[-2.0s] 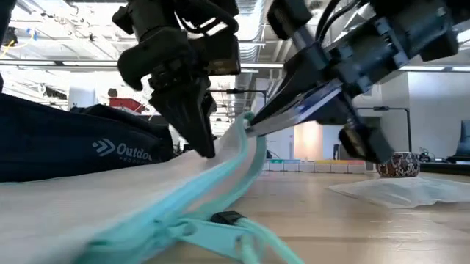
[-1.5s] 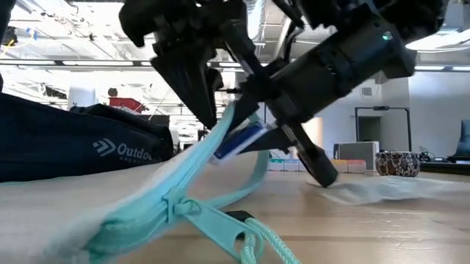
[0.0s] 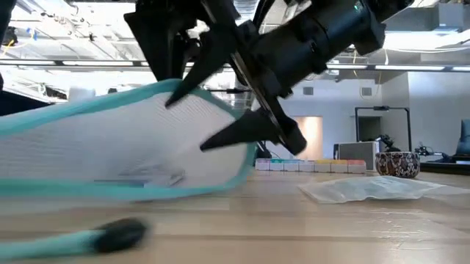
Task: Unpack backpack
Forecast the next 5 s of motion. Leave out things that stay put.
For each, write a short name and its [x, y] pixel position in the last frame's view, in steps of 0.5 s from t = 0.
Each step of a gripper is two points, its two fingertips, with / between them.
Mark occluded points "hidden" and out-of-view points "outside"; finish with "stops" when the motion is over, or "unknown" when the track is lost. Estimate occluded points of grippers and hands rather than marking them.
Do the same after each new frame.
white mesh pouch with teal zipper: [110, 147] [110, 183] stops
blue and white flat package: [140, 178] [131, 184] stops
clear plastic bag: [382, 190] [382, 190] [382, 188] [247, 112] [150, 75] hidden hidden hidden hidden hidden hidden
pill organizer with rainbow lids: [311, 166] [311, 166] [311, 166] [311, 166] [311, 166] [311, 166] [311, 166] [311, 166] [312, 159] [313, 118] [368, 118]
left gripper: [166, 94]/[178, 92] [187, 90]/[194, 89] [198, 88]/[203, 87] outside outside outside outside outside outside outside [93, 77]/[98, 75]
right gripper: [166, 106]/[201, 148] [266, 81]/[282, 123] [375, 195]/[357, 188] [248, 101]/[250, 100] [146, 65]/[153, 66] [166, 59]/[175, 72] [257, 108]/[260, 113] [305, 157]/[305, 154] [307, 162]/[307, 159] [307, 123]/[307, 118] [368, 128]/[363, 123]

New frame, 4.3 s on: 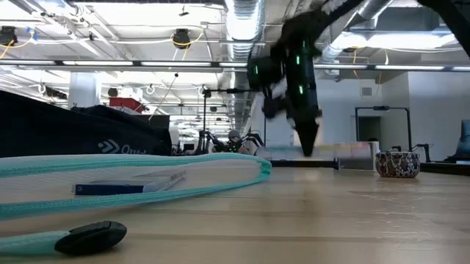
white mesh pouch with teal zipper: [110, 183] [110, 183] [110, 183] [110, 175] [114, 143] [106, 141] [103, 147] [103, 163] [103, 163] [101, 161] [95, 158]
blue and white flat package: [131, 184] [131, 184] [131, 184] [131, 184] [131, 182] [129, 182] hidden hidden hidden hidden [70, 177]
pill organizer with rainbow lids: [313, 152] [332, 96] [396, 147] [349, 163] [266, 126] [195, 152] [130, 172] [153, 174] [154, 174] [155, 171] [156, 166]
left gripper: outside [105, 53]/[109, 51] [76, 108]/[82, 105] [58, 131]/[65, 128] [56, 117]/[65, 115] [52, 118]/[62, 116] [53, 120]/[63, 118] [56, 123]/[64, 121] [56, 123]/[64, 121] [57, 123]/[65, 121] [62, 123]/[69, 121]
right gripper: [308, 157]/[307, 153] [327, 102]/[326, 97] [401, 161]/[392, 155] [346, 176]/[341, 169] [257, 133]/[258, 127] [196, 160]/[203, 150] [136, 136]/[154, 124] [245, 118]/[249, 110] [345, 176]/[336, 167] [261, 196]/[258, 184] [129, 158]/[140, 151]

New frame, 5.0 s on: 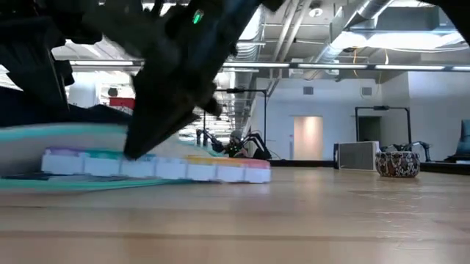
pill organizer with rainbow lids: [156, 166] [97, 164] [38, 162] [50, 161] [55, 161] [63, 161] stops
left gripper: [62, 123]/[69, 121] [64, 122]/[71, 120] [66, 121]/[72, 119] [68, 121]/[74, 119] [67, 121]/[74, 119] [87, 114]/[93, 112] [129, 108]/[134, 105] [143, 117]/[148, 114] [141, 123]/[146, 120] stops
right gripper: [129, 158]/[140, 151] [140, 154]/[149, 148] [151, 149]/[158, 144] [161, 140]/[168, 137] [122, 147]/[130, 144] [129, 119]/[137, 116] outside [462, 110]/[466, 104] [469, 164]/[469, 158] [469, 180]/[469, 175] [452, 169]/[454, 165]

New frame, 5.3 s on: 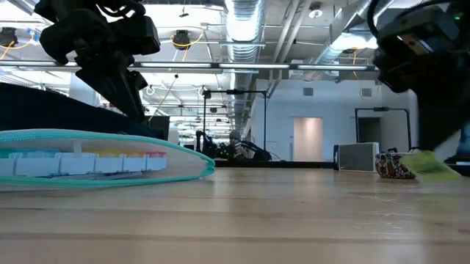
small green packet: [430, 166] [313, 177] [237, 183] [225, 182] [213, 180] [222, 177] [223, 176] [220, 177] [216, 177] [206, 177] [189, 177]
left gripper: [141, 123]/[146, 120] [142, 122]/[148, 119] [139, 124]/[145, 121] [129, 130]/[135, 128] [120, 137]/[126, 135] stops
right gripper: [424, 153]/[430, 150] [296, 142]/[305, 140] [214, 142]/[224, 141] [200, 160]/[212, 156] [187, 178]/[201, 171] [226, 177]/[234, 170] [224, 169]/[229, 166] [209, 165]/[215, 162] [193, 160]/[201, 158] [199, 174]/[207, 173] [181, 176]/[191, 177]

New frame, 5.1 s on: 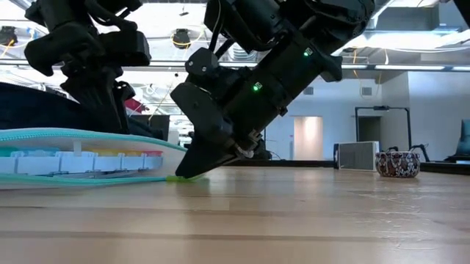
small green packet: [185, 177] [185, 176] [186, 176] [187, 175] [186, 175] [181, 176] [177, 176] [169, 177] [161, 178] [156, 179] [161, 180]
left gripper: [123, 138]/[129, 136] [126, 135]/[133, 132] [127, 138]/[135, 135] [129, 141]/[138, 138] [126, 143]/[137, 140] [117, 146]/[132, 143] [109, 149]/[126, 145] stops
right gripper: [177, 176]/[187, 177] [173, 175]/[183, 177] [187, 178]/[196, 178] [202, 180]/[209, 180] [202, 178]/[212, 179] [181, 171]/[198, 177] [160, 164]/[184, 175] [159, 166]/[179, 177] [157, 168]/[175, 179] [159, 171]/[173, 181] [174, 177]/[181, 183]

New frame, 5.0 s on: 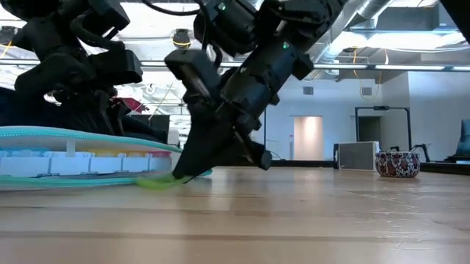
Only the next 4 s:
small green packet: [161, 180] [155, 160] [144, 164] [133, 169] [125, 172] stops
small grey and white box: [356, 156] [356, 156] [356, 156] [356, 156] [356, 156] [356, 156] [347, 166] [337, 168] [328, 168]
left gripper: [107, 149]/[125, 145] [107, 149]/[125, 145] [111, 144]/[125, 141] [115, 139]/[125, 136] [123, 132]/[130, 129] [149, 112]/[154, 109] [152, 109]/[157, 107] stops
right gripper: [174, 177]/[181, 183] [167, 153]/[174, 158] [229, 133]/[236, 137] [290, 113]/[298, 115] [342, 101]/[351, 102] [351, 121]/[364, 119] [353, 153]/[360, 154] [341, 158]/[347, 161] [316, 160]/[327, 163]

